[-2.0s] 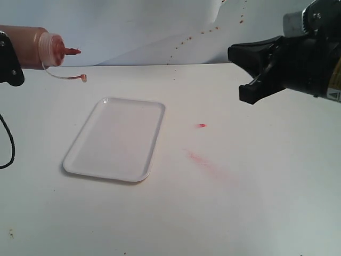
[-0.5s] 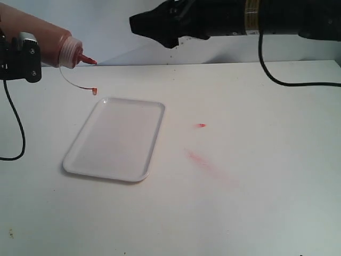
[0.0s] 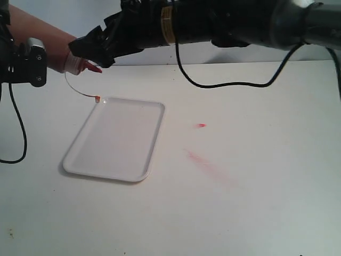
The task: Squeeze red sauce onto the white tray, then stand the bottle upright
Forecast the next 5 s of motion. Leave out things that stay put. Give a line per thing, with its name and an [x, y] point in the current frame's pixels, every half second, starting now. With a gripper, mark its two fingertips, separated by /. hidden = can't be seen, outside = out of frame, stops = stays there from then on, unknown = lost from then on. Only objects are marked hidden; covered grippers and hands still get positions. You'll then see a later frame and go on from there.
red sauce squeeze bottle: [37, 42] [45, 50] [47, 48] [48, 46] [48, 46] [46, 47] [46, 47] [46, 46] [45, 45] stops
robot's left gripper: outside/[8, 30] [21, 10]/[21, 41] [21, 9]/[21, 40] [17, 9]/[17, 39] [16, 7]/[16, 37] stops
robot's right gripper: [73, 46]/[104, 24] [68, 67]/[98, 42] [59, 66]/[88, 35] [47, 62]/[78, 34] [48, 68]/[73, 43] [47, 69]/[70, 46] [47, 69]/[70, 46] [50, 71]/[81, 37] [48, 72]/[74, 42] [47, 70]/[68, 46] [47, 70]/[68, 45]

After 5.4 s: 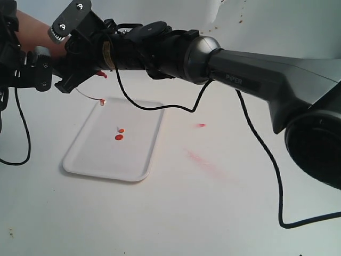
red sauce squeeze bottle: [44, 43] [43, 42] [43, 42] [41, 42] [40, 42] [40, 42] [46, 48] [48, 57] [40, 58] [42, 55] [60, 50]
robot's left gripper: [13, 3]/[14, 34] [10, 3]/[12, 34] [10, 3]/[11, 34] [8, 4]/[10, 34] [8, 4]/[10, 34] [6, 4]/[7, 34] [13, 5]/[14, 35] [14, 12]/[15, 42] [6, 27]/[15, 59] [6, 55]/[32, 81] [55, 78]/[85, 90]
robot's right gripper: [46, 65]/[67, 41] [44, 66]/[76, 30] [45, 66]/[75, 29] [42, 65]/[63, 39] [42, 65]/[64, 37] [39, 62]/[72, 25] [27, 31]/outside [93, 3]/[93, 3] [183, 0]/[183, 0] [221, 37]/[221, 37] [225, 25]/[225, 25]

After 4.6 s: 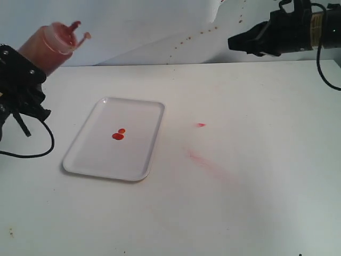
red sauce squeeze bottle: [43, 54] [64, 49] [86, 43] [101, 56] [117, 65] [133, 74] [146, 75] [156, 73] [183, 56] [196, 65] [205, 81]
robot's left gripper: [8, 62]/[38, 84] [67, 81]/[95, 91] [111, 67]/[131, 78] [139, 83]/[156, 99] [148, 91]/[167, 110] [147, 94]/[166, 114] [156, 96]/[175, 120] [153, 93]/[175, 121] [146, 84]/[177, 116] [124, 79]/[161, 101] [119, 78]/[157, 97]
robot's right gripper: [228, 43]/[228, 43] [223, 26]/[223, 26] [207, 34]/[207, 34] [144, 73]/[176, 36] [124, 78]/[158, 40] [113, 94]/[148, 53] [123, 80]/[148, 55] [127, 78]/[153, 54] [154, 56]/[182, 38] [191, 73]/[217, 62] [195, 87]/[221, 79]

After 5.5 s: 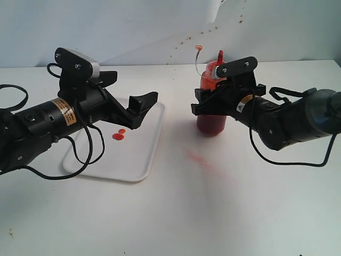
red sauce squeeze bottle: [214, 98] [220, 90] [222, 95] [219, 95] stops
robot's left gripper: [119, 78]/[157, 97] [119, 77]/[157, 97] [119, 77]/[157, 97] [119, 77]/[157, 96] [119, 76]/[157, 95] [119, 75]/[157, 94] [119, 75]/[157, 94] [111, 65]/[111, 65] [46, 80]/[46, 80] outside outside
robot's right gripper: [197, 92]/[222, 84] [207, 82]/[233, 77] [207, 88]/[233, 83] [195, 89]/[233, 76] [195, 98]/[233, 82] [198, 100]/[238, 80] [224, 49]/[278, 22] [316, 37]/[316, 37] [331, 34]/[331, 34] [336, 42]/[336, 42] [336, 42]/[336, 42]

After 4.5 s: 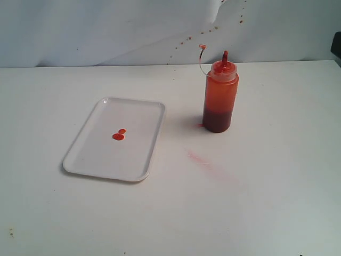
robot's right gripper: [336, 42]/[336, 42] [336, 42]/[336, 42] [335, 42]/[336, 42] [335, 42]/[336, 42] [335, 42]/[336, 42] [335, 42]/[335, 42] [335, 42]/[335, 42] [335, 42]/[335, 42] outside outside outside

